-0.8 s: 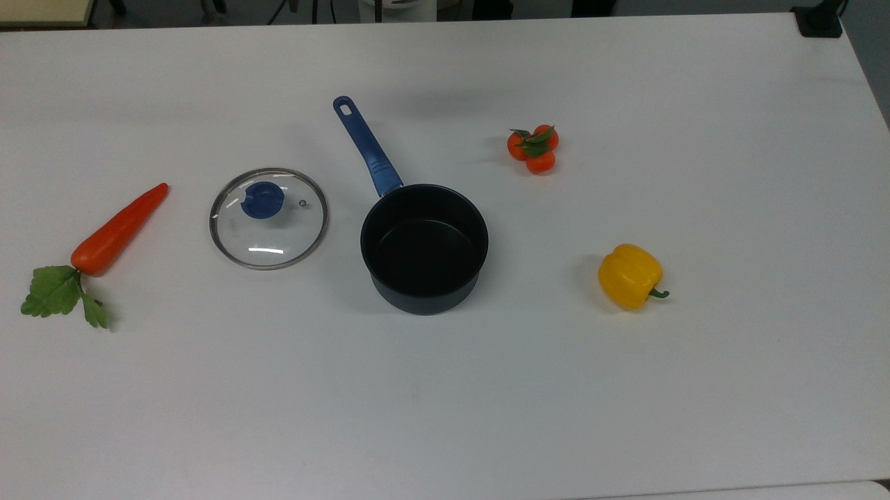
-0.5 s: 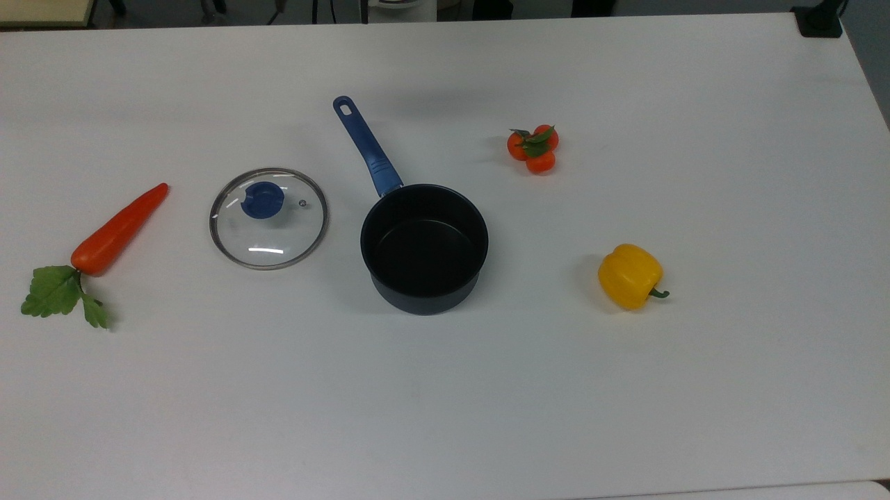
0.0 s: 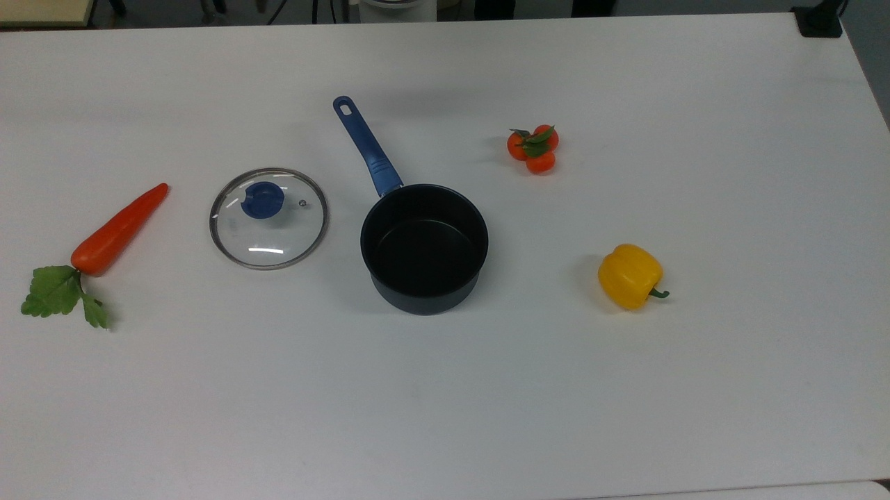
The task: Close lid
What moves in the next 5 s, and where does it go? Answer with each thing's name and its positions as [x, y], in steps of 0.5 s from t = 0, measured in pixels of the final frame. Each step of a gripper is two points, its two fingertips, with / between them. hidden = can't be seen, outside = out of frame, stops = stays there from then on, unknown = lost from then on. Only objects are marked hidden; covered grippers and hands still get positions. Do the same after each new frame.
glass lid with blue knob: [268, 218] [268, 218] [268, 218] [268, 218] [266, 218] [264, 217] [255, 212] [276, 206] [368, 212] [416, 221] [423, 229]
gripper: [265, 8]/[343, 18] [192, 68]/[266, 76] [207, 146]/[273, 152] [222, 185]/[283, 192] [234, 196]/[281, 203] [238, 197]/[279, 204] [235, 194]/[273, 203] [244, 179]/[288, 189] [349, 192]/[395, 196] [397, 200]/[442, 200] [400, 207]/[444, 208]

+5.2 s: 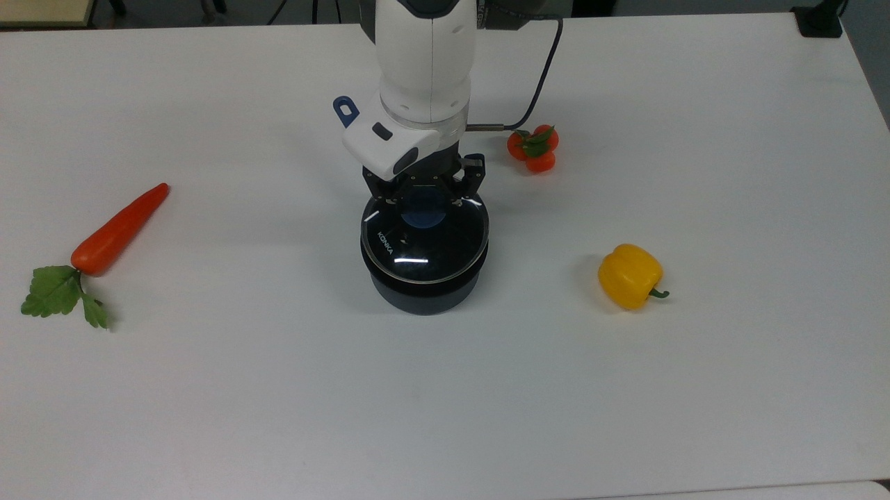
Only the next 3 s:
gripper: [401, 211]/[445, 212] [401, 218]/[445, 219] [402, 220]/[445, 220] [402, 220]/[446, 221] [403, 221]/[446, 222] [396, 221]/[452, 222] [383, 216]/[452, 218]

